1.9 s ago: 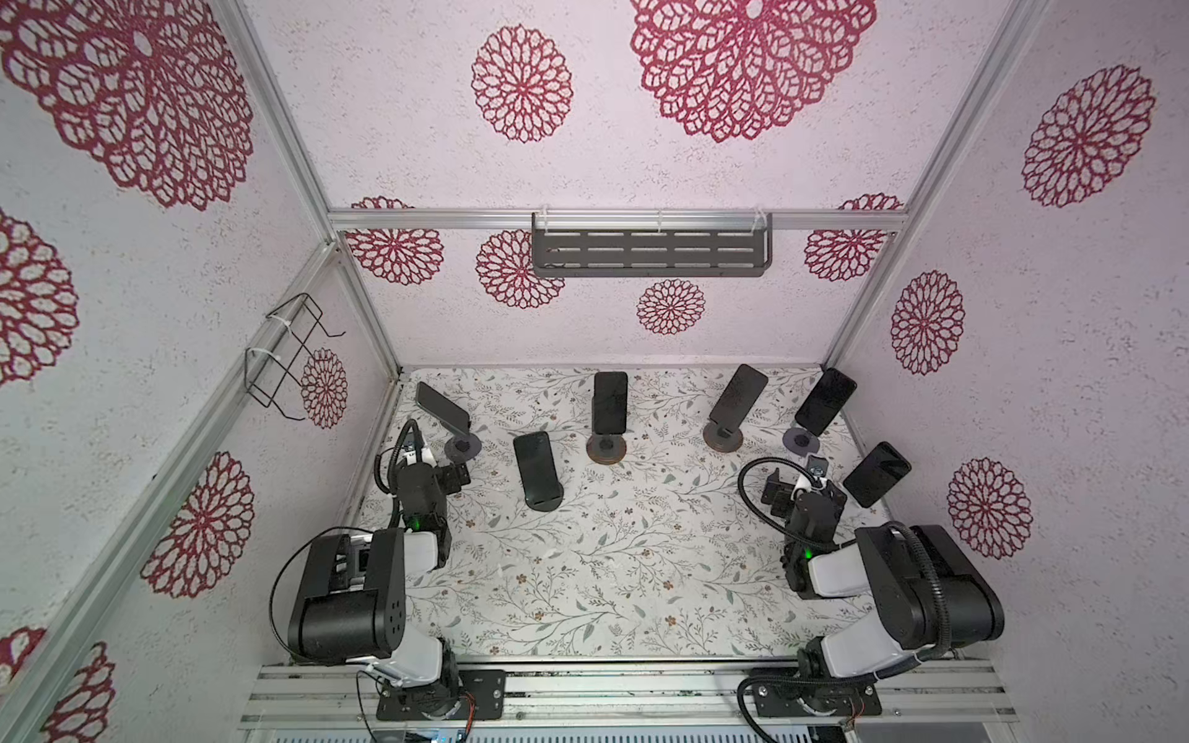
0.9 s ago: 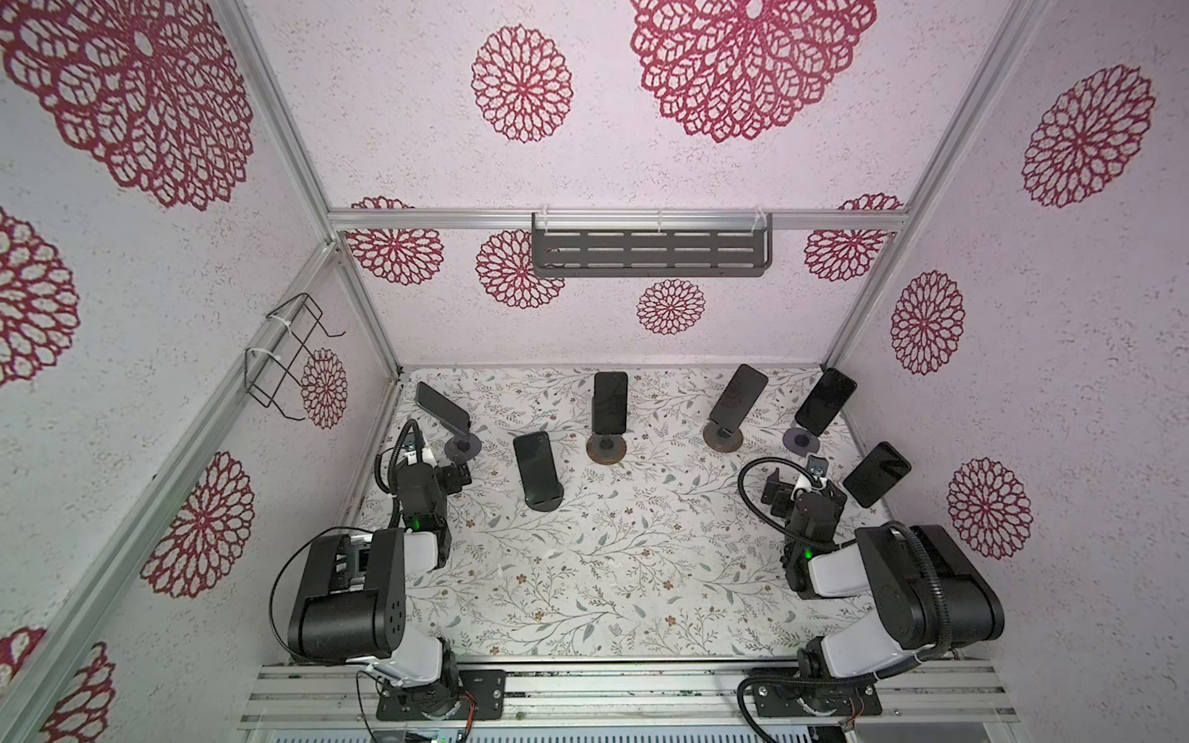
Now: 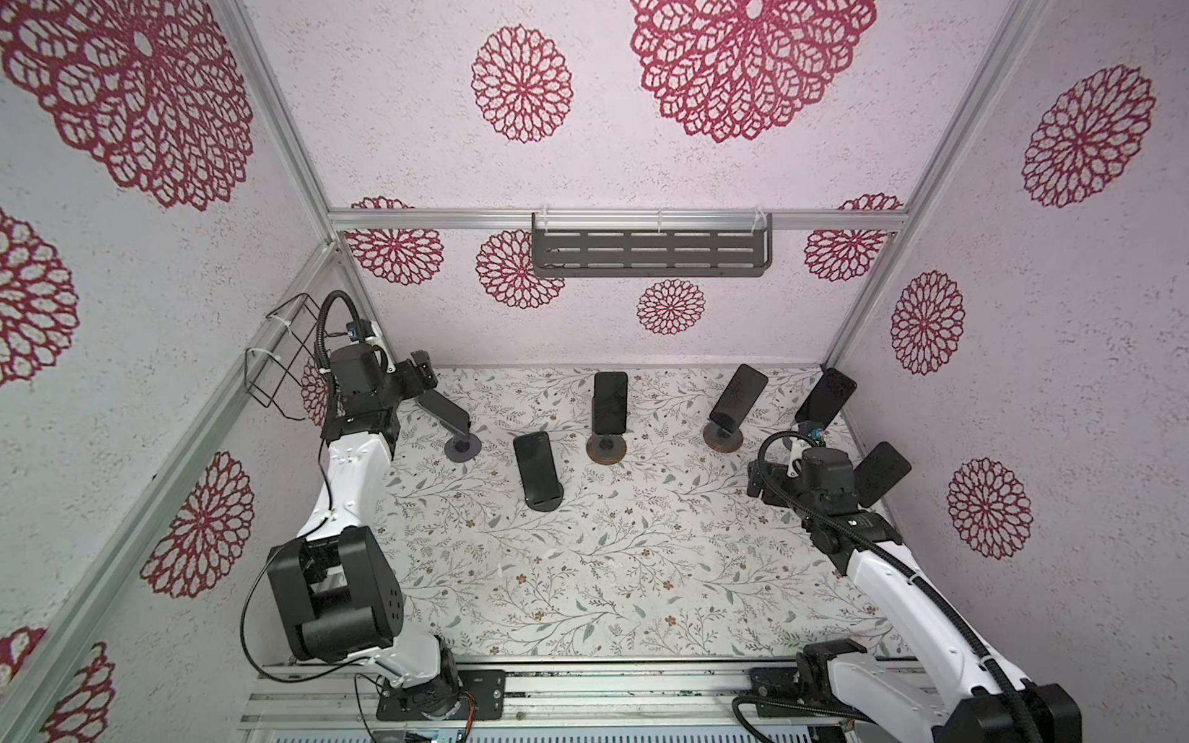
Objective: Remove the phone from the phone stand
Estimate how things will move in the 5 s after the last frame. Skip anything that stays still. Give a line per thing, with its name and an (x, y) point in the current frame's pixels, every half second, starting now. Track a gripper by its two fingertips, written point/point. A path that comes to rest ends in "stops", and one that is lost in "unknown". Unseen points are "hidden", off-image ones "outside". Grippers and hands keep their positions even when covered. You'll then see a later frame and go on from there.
black smartphone: (442, 407) (442, 407) (442, 407) (440, 404) (441, 394) (490, 381) (545, 414) (591, 452) (597, 453) (598, 453) (611, 456)
robot's left gripper: (379, 369)/(425, 355) (407, 392)/(433, 378) (413, 388)/(430, 379) (423, 391)/(428, 389) (422, 382)/(426, 379) (453, 346)/(459, 344) (545, 391)/(550, 390) (590, 423)/(595, 422) stops
robot's right gripper: (750, 464)/(796, 472) (749, 487)/(794, 496) (750, 488)/(797, 497) (751, 485)/(798, 494) (745, 486)/(791, 494) (708, 472)/(748, 464) (650, 467)/(683, 441) (593, 467)/(623, 439) (585, 468)/(617, 443) (585, 459)/(614, 439) (586, 458)/(611, 440)

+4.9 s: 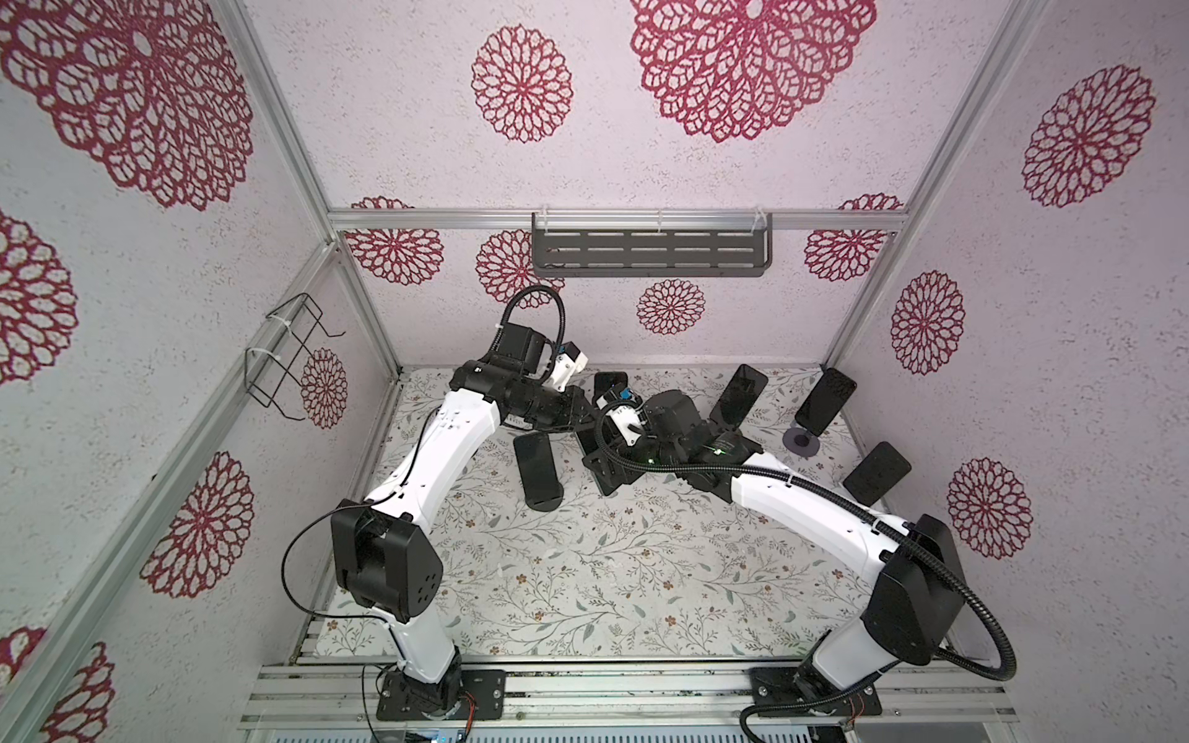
black smartphone: (598, 453) (646, 463) (693, 473) (723, 511) (733, 520) stops
robot's left gripper: (597, 423)/(602, 422) (591, 422)/(613, 418) (549, 410)/(571, 404) (510, 416)/(539, 413) (506, 415)/(536, 413) (502, 417)/(534, 414) (494, 416)/(532, 414) (487, 416)/(531, 415) (505, 439)/(547, 436) (505, 434)/(524, 433) (504, 434)/(517, 432)
robot's right gripper: (586, 458)/(611, 440) (597, 462)/(624, 449) (670, 469)/(701, 469) (706, 511)/(739, 515) (714, 518)/(747, 521) (717, 517)/(749, 520) (714, 517)/(751, 520) (720, 504)/(764, 507) (719, 480)/(762, 484) stops

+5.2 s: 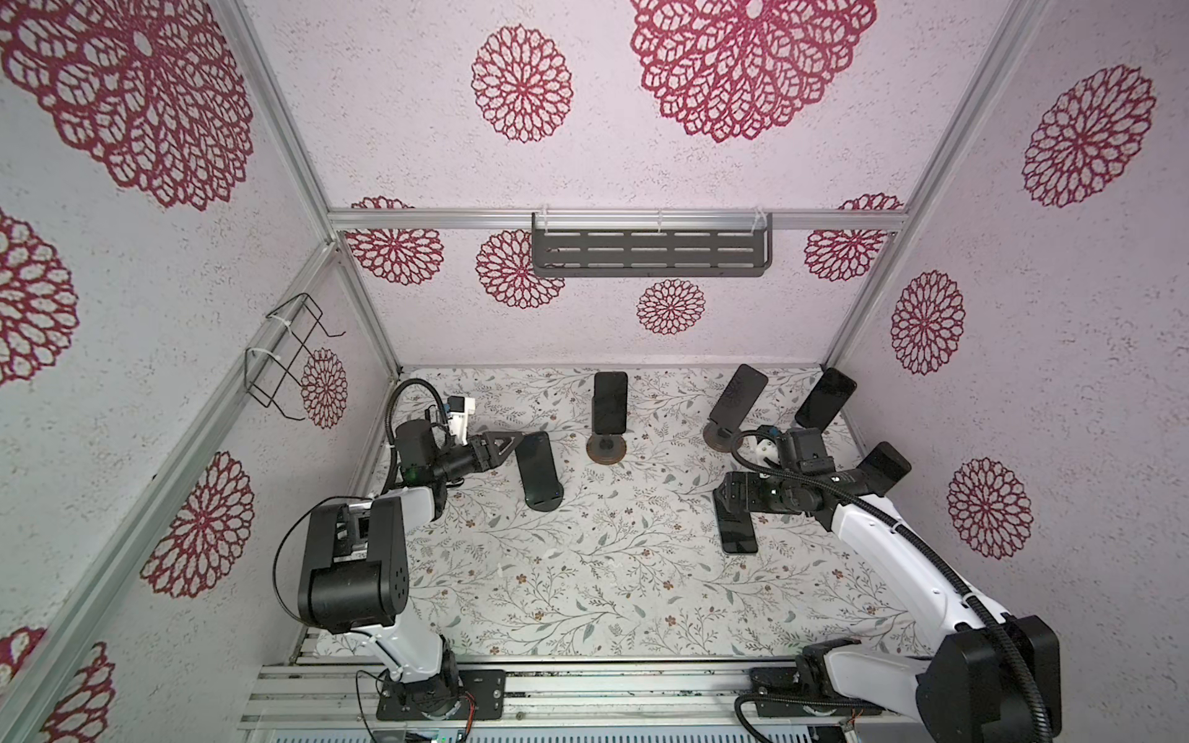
black smartphone: (537, 466) (539, 464) (553, 456) (576, 459) (588, 468) (593, 480) (596, 483) (602, 485) (639, 495) (697, 509) (697, 519)
robot's left gripper: (510, 438)/(522, 437) (523, 442)/(527, 442) (532, 433)/(534, 433) (558, 421)/(562, 420) (582, 452)/(585, 451) (584, 452)/(587, 452) (585, 451)/(589, 450) (582, 451)/(593, 448) (554, 423)/(580, 417) (540, 437)/(567, 430) (537, 436)/(563, 429)
robot's right gripper: (718, 491)/(759, 493) (718, 490)/(758, 492) (716, 491)/(754, 492) (658, 487)/(690, 477) (594, 479)/(629, 469) (575, 485)/(607, 478) (578, 483)/(608, 478) (581, 484)/(607, 480) (619, 494)/(649, 492) (679, 509)/(713, 512) (678, 521)/(711, 522)

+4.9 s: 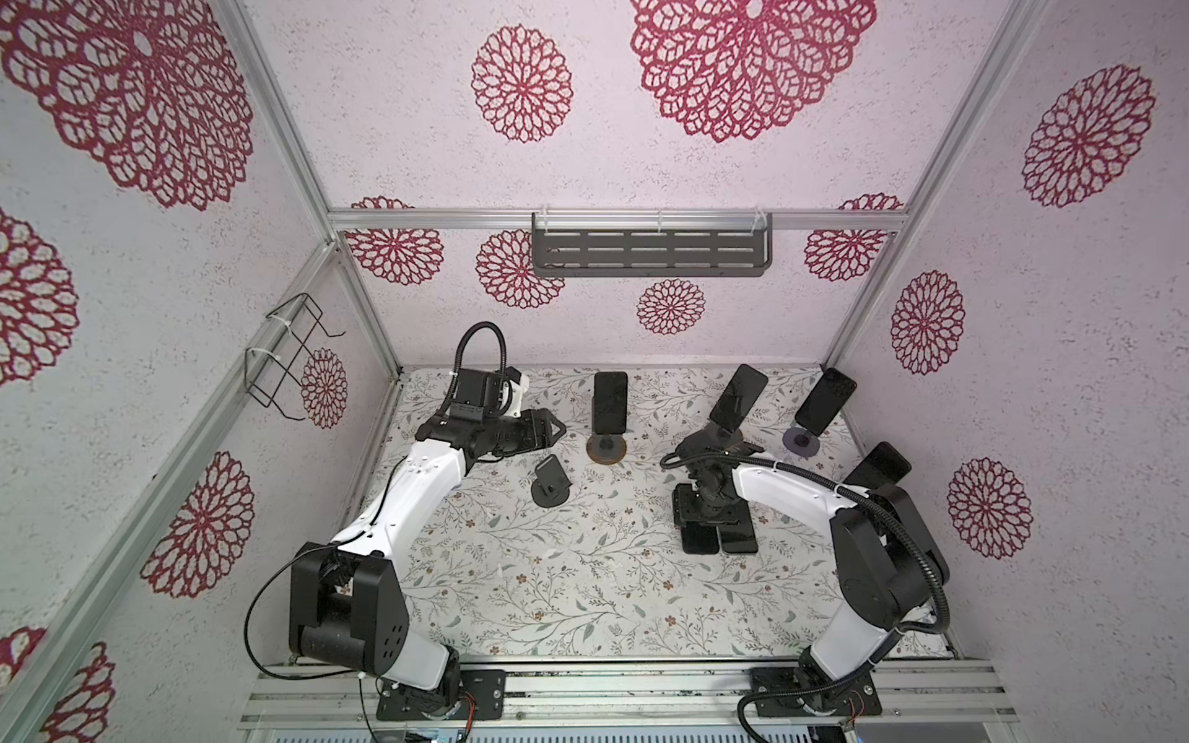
robot's left gripper: (538, 436)/(564, 429) (536, 436)/(562, 429) (535, 436)/(561, 429) (535, 438)/(561, 430) (535, 438)/(561, 430) (533, 437)/(559, 430) (531, 436)/(557, 429) (531, 436)/(557, 428) (532, 436)/(558, 428) (534, 431)/(562, 425) (573, 380)/(590, 380)
robot's right gripper: (677, 519)/(710, 521) (679, 522)/(712, 524) (680, 524)/(713, 526) (680, 524)/(712, 525) (677, 524)/(713, 525) (656, 511)/(678, 510) (660, 527)/(674, 526) (663, 524)/(677, 523) (662, 520)/(679, 520) (660, 497)/(689, 499) (685, 491)/(714, 494)

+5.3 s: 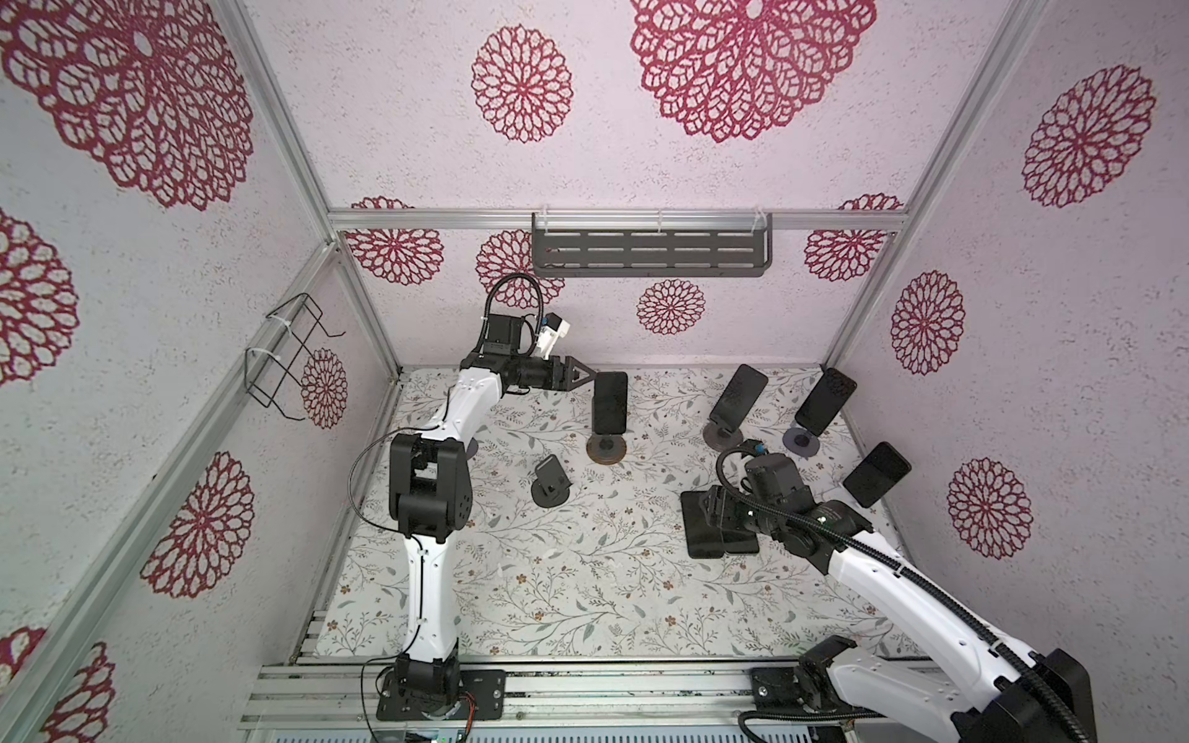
black smartphone: (609, 403) (609, 403) (610, 403) (611, 402) (610, 399) (607, 398) (602, 418) (620, 466) stops
robot's left gripper: (580, 374)/(596, 375) (603, 372)/(615, 375) (607, 376)/(616, 378) (608, 376)/(612, 377) (606, 376)/(609, 377) (597, 360)/(600, 360) (588, 390)/(590, 389) (609, 437)/(611, 436) stops
robot's right gripper: (700, 500)/(729, 504) (704, 506)/(734, 510) (706, 509)/(735, 512) (708, 508)/(737, 512) (712, 511)/(742, 514) (710, 494)/(740, 495) (669, 473)/(702, 466) (620, 472)/(662, 463) (605, 470)/(644, 465) stops

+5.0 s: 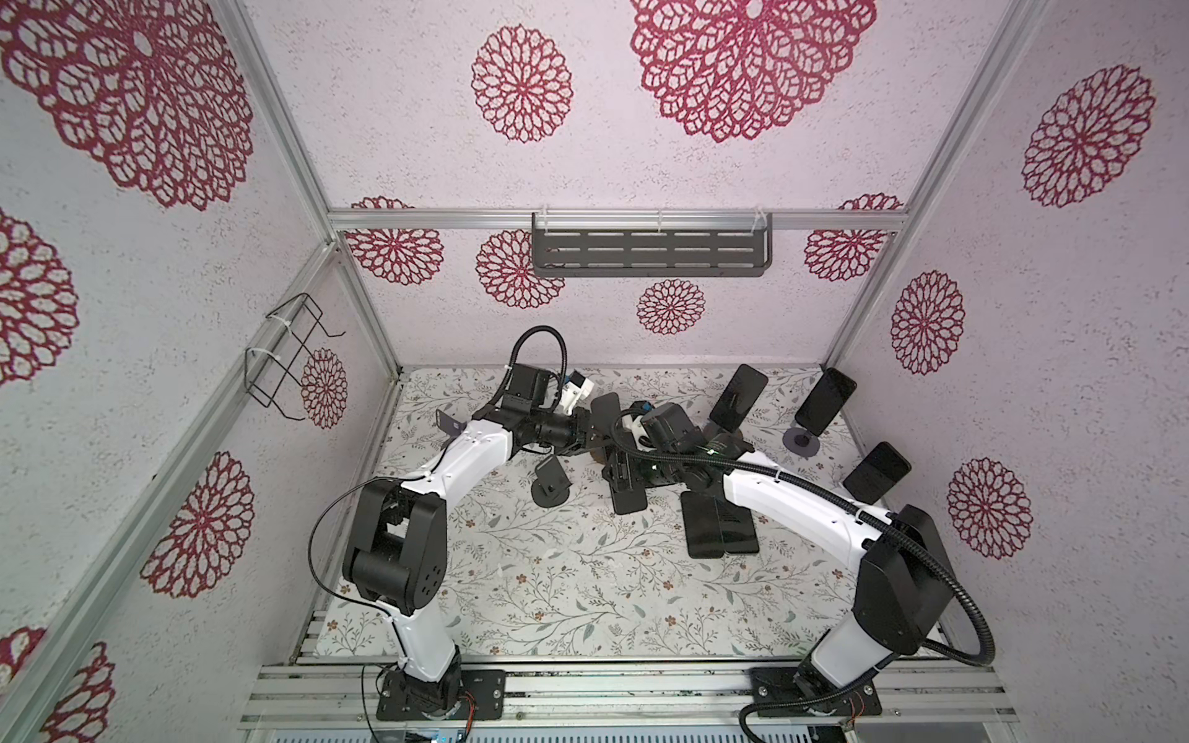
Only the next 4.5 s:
black smartphone: (624, 472) (649, 501) (664, 522) stops
robot's left gripper: (613, 440)/(617, 438) (604, 445)/(617, 438) (599, 445)/(612, 439) (599, 445)/(613, 439) (599, 446)/(615, 439) (592, 441)/(611, 435) (618, 508)/(629, 507) (630, 535)/(635, 534) (638, 533)/(642, 532) (646, 530)/(650, 529)
robot's right gripper: (605, 471)/(635, 467) (637, 499)/(669, 499) (647, 523)/(679, 523) (645, 523)/(677, 524) (641, 519)/(679, 520) (650, 501)/(687, 503) (769, 504)/(774, 505) (767, 520)/(768, 520) (762, 521)/(763, 521) (756, 520)/(756, 520)

